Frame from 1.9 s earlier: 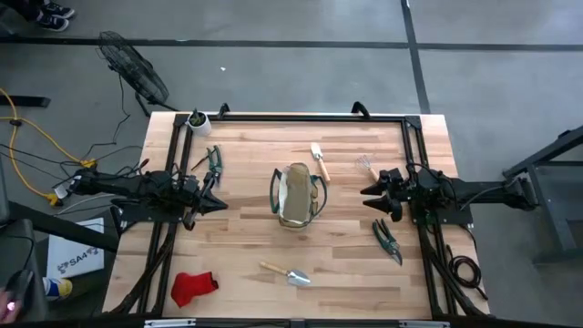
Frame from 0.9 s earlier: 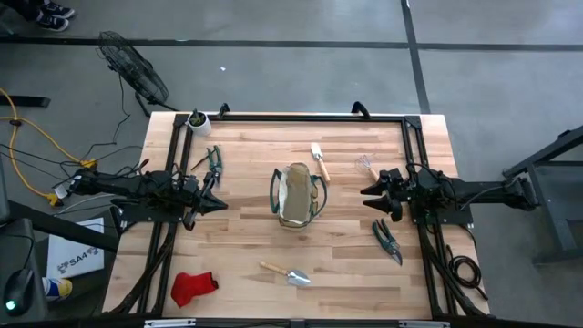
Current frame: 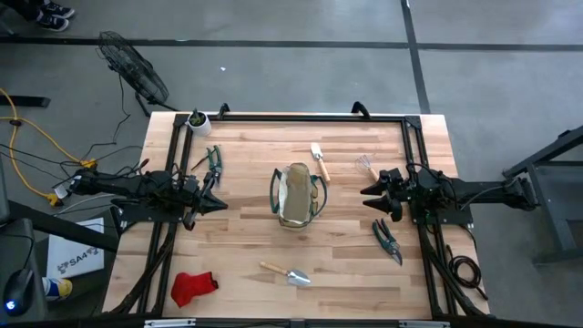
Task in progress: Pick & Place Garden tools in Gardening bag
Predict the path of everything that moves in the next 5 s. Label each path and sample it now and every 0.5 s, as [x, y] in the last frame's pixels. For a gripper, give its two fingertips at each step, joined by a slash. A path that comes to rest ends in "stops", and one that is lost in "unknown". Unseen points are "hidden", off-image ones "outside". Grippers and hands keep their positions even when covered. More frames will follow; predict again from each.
robot's right gripper: [362, 202]/[360, 193] [361, 197]/[360, 188] [361, 194]/[360, 189] [359, 190]/[359, 187] [346, 173]/[350, 170] [332, 160]/[341, 157] [329, 151]/[340, 148] [321, 160]/[332, 158] [321, 163]/[332, 160] [318, 164]/[329, 160] [316, 166]/[327, 161]

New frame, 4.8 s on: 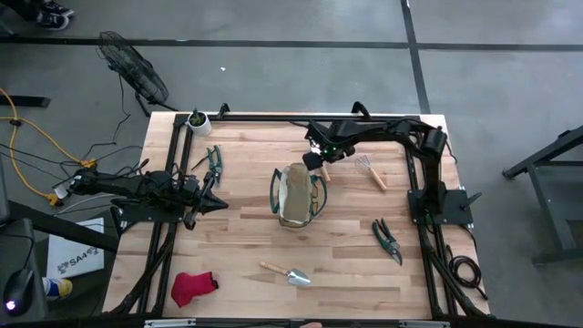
narrow trowel with wooden handle: [320, 161] [322, 160] [325, 162] [325, 150] [325, 135] [316, 137] [310, 138] [305, 139] [301, 141] stops
robot's left gripper: [228, 207]/[228, 207] [228, 207]/[228, 207] [228, 207]/[228, 207] [228, 207]/[228, 207] [230, 199]/[230, 199] [225, 192]/[225, 192] [219, 182]/[219, 182] [221, 171]/[221, 175] [244, 132]/[254, 148] [283, 136]/[285, 149] [303, 139]/[304, 150]
robot's right gripper: [317, 165]/[328, 161] [318, 166]/[327, 162] [323, 167]/[326, 166] [324, 153]/[327, 153] [324, 134]/[327, 134] [314, 141]/[315, 142] [306, 135]/[307, 136] [301, 140]/[303, 141] [297, 141]/[298, 142] [295, 136]/[296, 138] [294, 135]/[295, 137]

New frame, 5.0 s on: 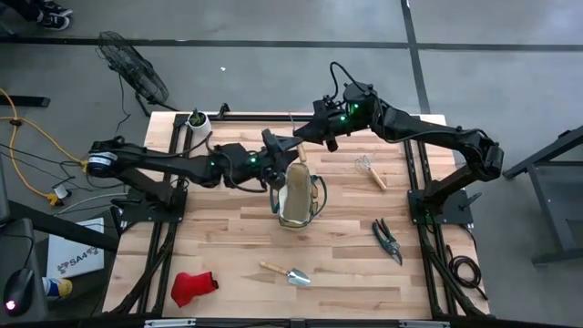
narrow trowel with wooden handle: [297, 138] [296, 138] [296, 137] [294, 135] [293, 134] [301, 140] [314, 145] [320, 149] stops
robot's left gripper: [303, 139]/[304, 150] [303, 137]/[303, 142] [302, 138]/[302, 140] [300, 135]/[301, 137] [295, 130]/[297, 134] [305, 133]/[306, 138] [320, 141]/[321, 145] [324, 142]/[324, 146] stops
robot's right gripper: [294, 135]/[295, 137] [294, 134]/[294, 136] [294, 134]/[295, 136] [296, 124]/[297, 127] [319, 107]/[317, 107] [340, 114]/[338, 107] [343, 135]/[342, 127] [323, 145]/[322, 135] [314, 147]/[312, 137] stops

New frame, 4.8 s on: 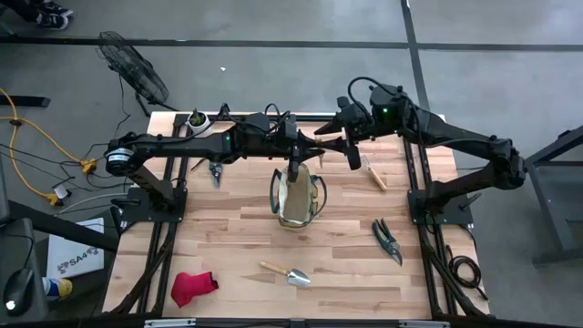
narrow trowel with wooden handle: [320, 150] [320, 150] [320, 151] [320, 151] [325, 149] [337, 153] [338, 163] [326, 173] [317, 178] stops
robot's left gripper: [324, 146]/[324, 149] [323, 146]/[324, 150] [323, 146]/[324, 150] [323, 146]/[324, 153] [317, 148]/[317, 155] [306, 142]/[307, 149] [297, 151]/[298, 157] [295, 155]/[297, 161] stops
robot's right gripper: [316, 145]/[314, 135] [316, 147]/[314, 140] [315, 146]/[315, 142] [315, 145]/[315, 142] [321, 141]/[321, 138] [330, 147]/[330, 144] [334, 155]/[334, 152] [325, 168]/[324, 165] [315, 170]/[314, 167] [312, 172]/[312, 169] [312, 177]/[312, 173]

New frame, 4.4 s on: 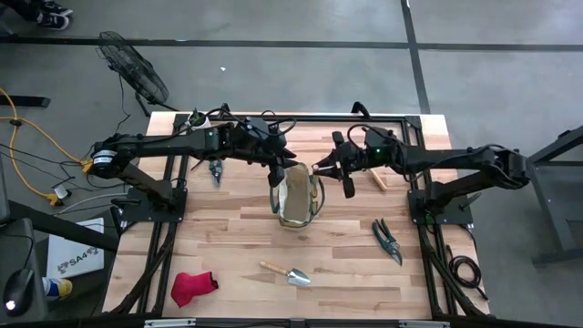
robot's right gripper: [312, 172]/[312, 169] [313, 176]/[312, 173] [310, 175]/[309, 171] [307, 179]/[307, 176] [304, 180]/[304, 177] [305, 178]/[305, 175] [304, 179]/[303, 175] [304, 181]/[303, 172] [306, 177]/[306, 163] [316, 170]/[317, 157] [330, 171]/[332, 160]

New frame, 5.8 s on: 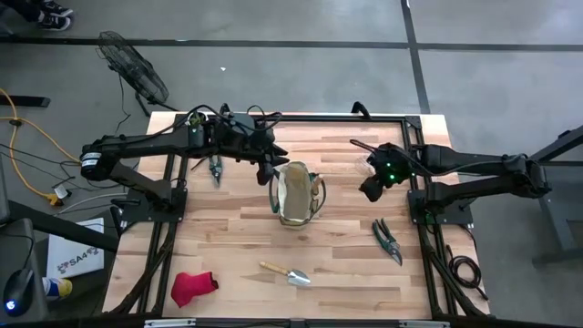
wide trowel with wooden handle: [287, 274] [287, 274] [287, 274] [287, 274] [287, 274] [287, 274] [287, 274] [287, 274] [286, 275] [288, 270] [293, 263]
robot's left gripper: [287, 154]/[289, 160] [268, 167]/[269, 173] [257, 188]/[256, 195] [251, 218]/[250, 225] [258, 246]/[256, 253] [268, 257]/[265, 267] [270, 257]/[264, 273] [269, 258]/[265, 267] [265, 266]/[264, 269] [265, 267]/[263, 271] [271, 244]/[271, 248]
robot's right gripper: [360, 190]/[367, 184] [365, 194]/[374, 189] [366, 197]/[375, 192] [363, 201]/[371, 195] [363, 209]/[370, 202] [364, 214]/[371, 206] [365, 215]/[371, 206] [365, 214]/[371, 206] [365, 214]/[371, 205] [362, 216]/[367, 207] [349, 232]/[346, 221]

